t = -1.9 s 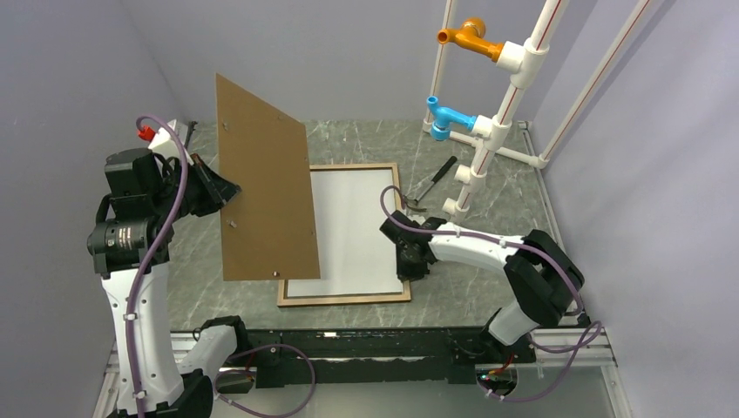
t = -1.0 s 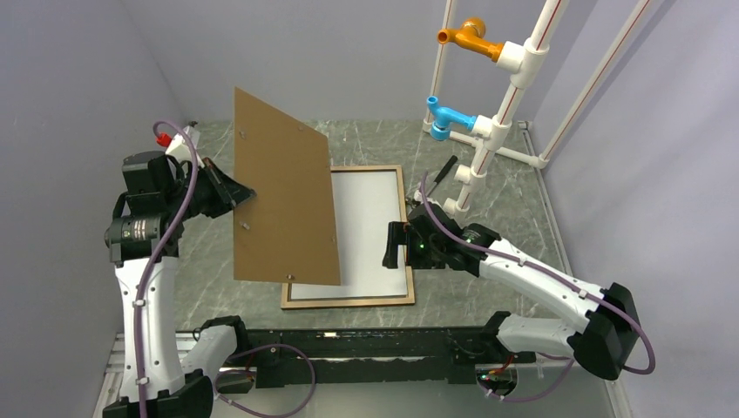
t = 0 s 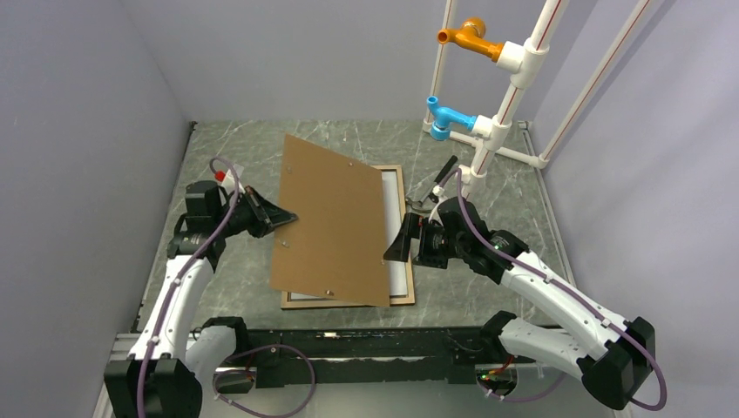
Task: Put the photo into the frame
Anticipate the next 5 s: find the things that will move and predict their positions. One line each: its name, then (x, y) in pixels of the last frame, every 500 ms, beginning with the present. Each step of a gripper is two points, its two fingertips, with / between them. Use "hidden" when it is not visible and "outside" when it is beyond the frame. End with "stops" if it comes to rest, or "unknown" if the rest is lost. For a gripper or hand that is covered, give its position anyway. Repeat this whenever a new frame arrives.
brown backing board: (333, 226) (342, 231) (345, 228) (347, 226) stops
robot's left gripper: (295, 215)/(295, 215) (308, 219)/(308, 219) (309, 220)/(309, 220) (313, 219)/(313, 219) (315, 218)/(315, 218) (316, 218)/(316, 218) (316, 216)/(316, 216) (311, 211)/(311, 211) (312, 212)/(312, 212) (316, 215)/(316, 215) (315, 218)/(315, 218)

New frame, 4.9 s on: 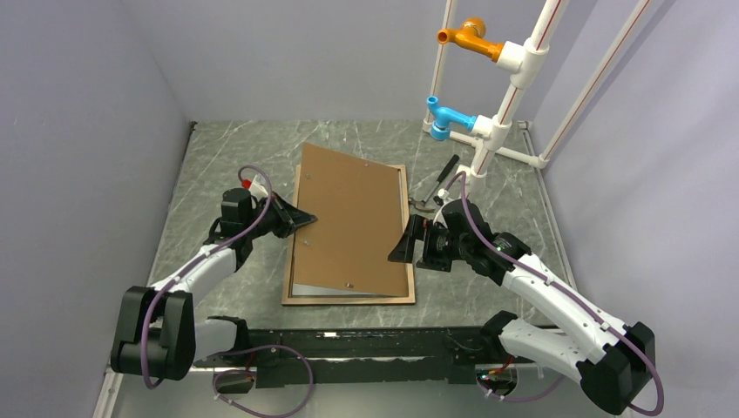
robot's left gripper: (314, 218)/(314, 218) (315, 219)/(315, 219) (320, 214)/(320, 214) (315, 223)/(319, 219) (307, 233)/(323, 225) (308, 231)/(329, 225) (301, 233)/(327, 230) (299, 232)/(326, 232) (288, 230)/(317, 231) (292, 240)/(319, 239) (282, 264)/(306, 259)
robot's right gripper: (390, 256)/(416, 263) (395, 253)/(422, 261) (397, 252)/(425, 260) (397, 251)/(425, 260) (397, 252)/(424, 260) (396, 252)/(424, 261) (396, 252)/(424, 261) (396, 252)/(424, 261) (396, 253)/(424, 262) (400, 266)/(430, 273) (403, 285)/(430, 290)

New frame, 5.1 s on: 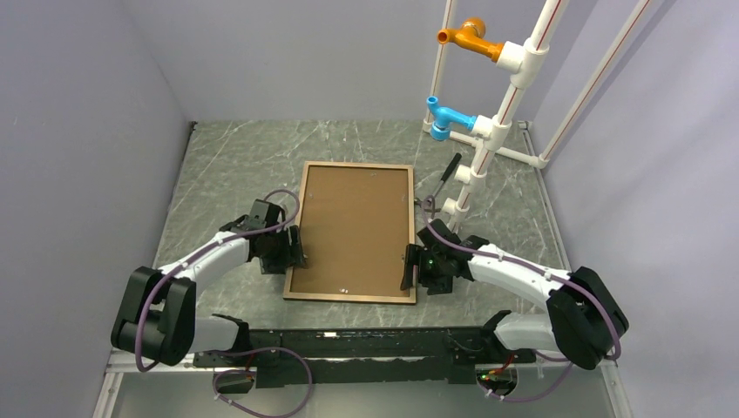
brown backing board: (353, 231) (357, 232) (363, 246) (358, 261) stops
wooden picture frame: (353, 231) (357, 232) (363, 246) (358, 261) stops
robot's left gripper: (285, 271)/(306, 265) (294, 271)/(305, 268) (300, 291)/(307, 290) (292, 312)/(302, 310) (286, 313)/(313, 305) (292, 297)/(321, 291) (288, 293)/(317, 288) (287, 296)/(316, 291) (285, 294)/(315, 289) (286, 294)/(312, 290) (294, 293)/(307, 291)
robot's right gripper: (402, 287)/(427, 291) (415, 292)/(419, 292) (426, 307)/(431, 307) (423, 325)/(427, 325) (396, 314)/(428, 312) (403, 292)/(433, 293) (404, 287)/(425, 286) (417, 287)/(418, 287) (404, 286)/(428, 285) (397, 283)/(428, 283) (396, 284)/(427, 284)

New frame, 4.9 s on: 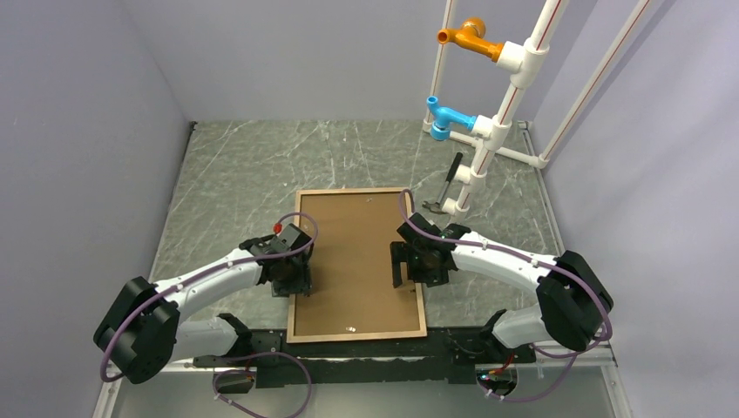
robot's left gripper: (292, 294)/(309, 291) (296, 293)/(305, 291) (291, 293)/(311, 290) (296, 293)/(309, 291) (299, 293)/(306, 292) (297, 293)/(306, 291) (289, 276)/(320, 269) (286, 245)/(312, 233) (292, 226)/(316, 217) (301, 231)/(312, 228) (305, 229)/(305, 229)
robot's right gripper: (396, 284)/(427, 284) (396, 284)/(427, 284) (397, 285)/(427, 284) (397, 285)/(428, 285) (397, 285)/(428, 285) (397, 285)/(428, 285) (399, 276)/(430, 279) (406, 272)/(436, 277) stops

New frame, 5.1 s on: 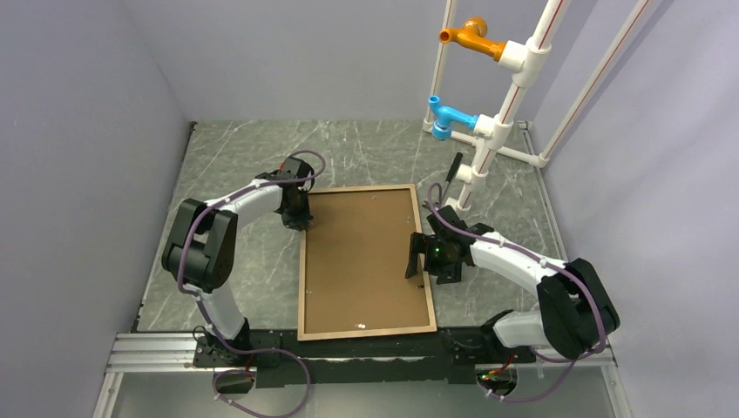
brown backing board: (363, 260) (362, 260) (357, 263) (361, 271) (363, 274) (358, 274) (349, 272) (345, 268) stops
wooden picture frame: (363, 260) (362, 260) (357, 263) (361, 271) (363, 274) (358, 274) (349, 272) (345, 268) stops
robot's left gripper: (305, 229)/(306, 229) (294, 243)/(315, 238) (295, 262)/(314, 257) (298, 279)/(321, 274) (292, 273)/(319, 267) (276, 266)/(303, 257) (274, 268)/(301, 258) (272, 268)/(299, 259) stops
robot's right gripper: (407, 276)/(436, 281) (405, 277)/(434, 283) (390, 293)/(419, 296) (398, 300)/(428, 303) (402, 271)/(435, 274) (391, 269)/(423, 270) (378, 268)/(410, 266) (378, 237)/(410, 236) (379, 226)/(406, 227) (391, 222)/(397, 223) (395, 222)/(397, 222)

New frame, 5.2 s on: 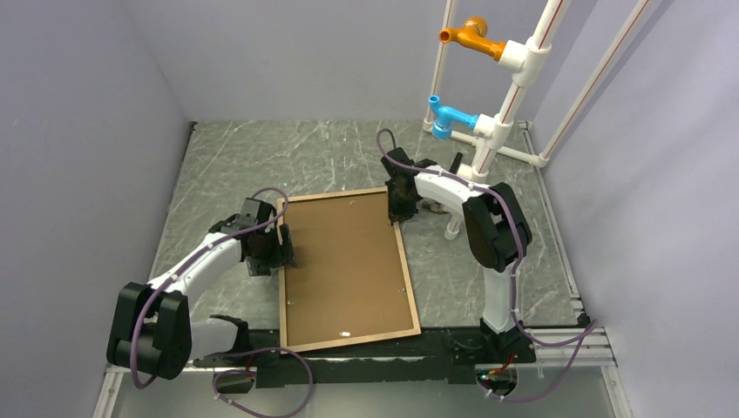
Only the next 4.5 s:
brown backing board: (344, 268) (347, 265) (327, 246) (307, 232) (303, 232) (303, 232) (313, 237) (327, 244) (329, 245) (334, 246)
wooden picture frame: (344, 268) (347, 265) (327, 246) (307, 232) (303, 232) (303, 232) (313, 237) (327, 244) (329, 245) (334, 246)
robot's left gripper: (271, 272)/(295, 265) (287, 268)/(287, 268) (276, 261)/(276, 261) (261, 273)/(271, 259) (251, 271)/(271, 245) (244, 259)/(266, 234) (238, 253)/(263, 231) (236, 260)/(265, 240) (235, 272)/(263, 253) (250, 272)/(272, 256)
robot's right gripper: (393, 221)/(399, 221) (386, 223)/(412, 225) (384, 223)/(414, 224) (376, 233)/(407, 235) (351, 273)/(381, 272) (345, 281)/(367, 279) (368, 269)/(370, 269) (406, 251)/(409, 251) (393, 250)/(422, 250) (386, 255)/(412, 258)

